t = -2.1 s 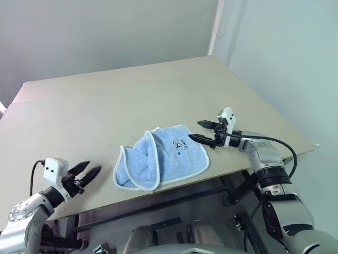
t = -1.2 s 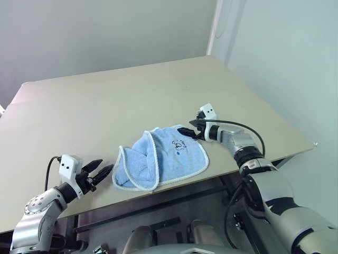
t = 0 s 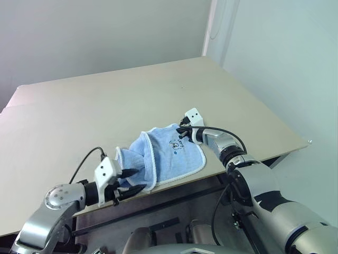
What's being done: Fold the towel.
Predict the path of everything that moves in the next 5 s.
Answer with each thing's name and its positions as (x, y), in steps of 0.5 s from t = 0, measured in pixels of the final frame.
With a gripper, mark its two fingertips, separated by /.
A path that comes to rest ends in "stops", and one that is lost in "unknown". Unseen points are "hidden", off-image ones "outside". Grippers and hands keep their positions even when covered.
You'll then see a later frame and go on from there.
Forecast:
light blue towel: (160, 158) (160, 158) (157, 154) (151, 138) (144, 99) (149, 125) (144, 153) (145, 155) (147, 152) stops
left gripper: (139, 170)/(146, 185) (147, 177)/(153, 193) (135, 164)/(136, 166) (101, 115)/(102, 117) (81, 82)/(83, 83) (79, 135)/(81, 137) (70, 158)/(72, 159) (74, 149)/(77, 150) (75, 137)/(86, 141) (76, 132)/(95, 142) (92, 139)/(109, 152)
right gripper: (178, 127)/(176, 130) (178, 127)/(176, 130) (181, 122)/(179, 125) (188, 105)/(187, 107) (197, 78)/(196, 79) (200, 110)/(198, 111) (211, 144)/(209, 145) (209, 141)/(207, 143) (209, 131)/(202, 135) (213, 134)/(208, 140) (214, 148)/(220, 154)

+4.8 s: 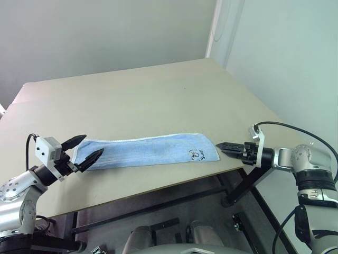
light blue towel: (147, 152) (147, 152) (153, 153) (169, 156) (167, 154) (157, 156) (154, 158) (154, 158) (155, 159) (157, 159) (158, 159)
left gripper: (87, 135)/(104, 148) (101, 144)/(116, 158) (103, 144)/(118, 158) (105, 143)/(119, 158) (104, 145)/(119, 159) (104, 144)/(119, 158) (103, 146)/(119, 159) (94, 150)/(111, 161) (101, 155)/(113, 163) (111, 160)/(118, 164) (121, 165)/(123, 166)
right gripper: (215, 146)/(221, 151) (211, 153)/(219, 159) (217, 157)/(220, 161) (232, 161)/(232, 163) (214, 147)/(214, 148) (183, 156)/(183, 158) (171, 139)/(170, 153) (164, 144)/(161, 159) (165, 140)/(159, 154) (167, 132)/(159, 144) (169, 125)/(158, 134)

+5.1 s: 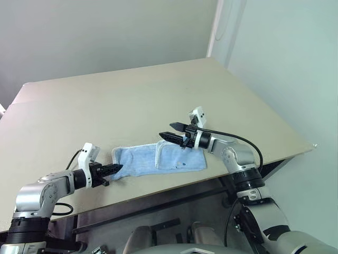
light blue towel: (158, 159) (121, 161) (119, 159) (128, 160) (134, 161) (136, 160) (137, 160) (137, 160) (135, 160) (132, 161) (135, 159)
left gripper: (121, 165)/(123, 166) (76, 165)/(78, 166) (90, 146)/(91, 147) (118, 146)/(120, 149) (138, 145)/(143, 152) (144, 153)/(149, 162) (148, 155)/(154, 164) (121, 152)/(128, 163) (107, 169)/(114, 180) (109, 165)/(116, 176) (106, 156)/(114, 166)
right gripper: (170, 124)/(159, 134) (176, 125)/(166, 134) (180, 128)/(170, 137) (185, 131)/(174, 139) (190, 134)/(178, 142) (186, 128)/(174, 136) (182, 131)/(172, 139) (170, 148)/(166, 152) (152, 158)/(155, 160) (138, 159)/(142, 161) (145, 153)/(146, 155)

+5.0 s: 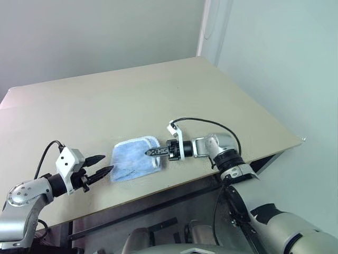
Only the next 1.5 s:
light blue towel: (135, 159) (138, 112) (144, 119) (150, 126)
left gripper: (106, 156)/(114, 166) (96, 155)/(106, 163) (94, 152)/(104, 160) (93, 150)/(103, 158)
right gripper: (145, 153)/(146, 155) (144, 109)/(146, 111) (158, 113)/(160, 115) (172, 117)/(174, 120)

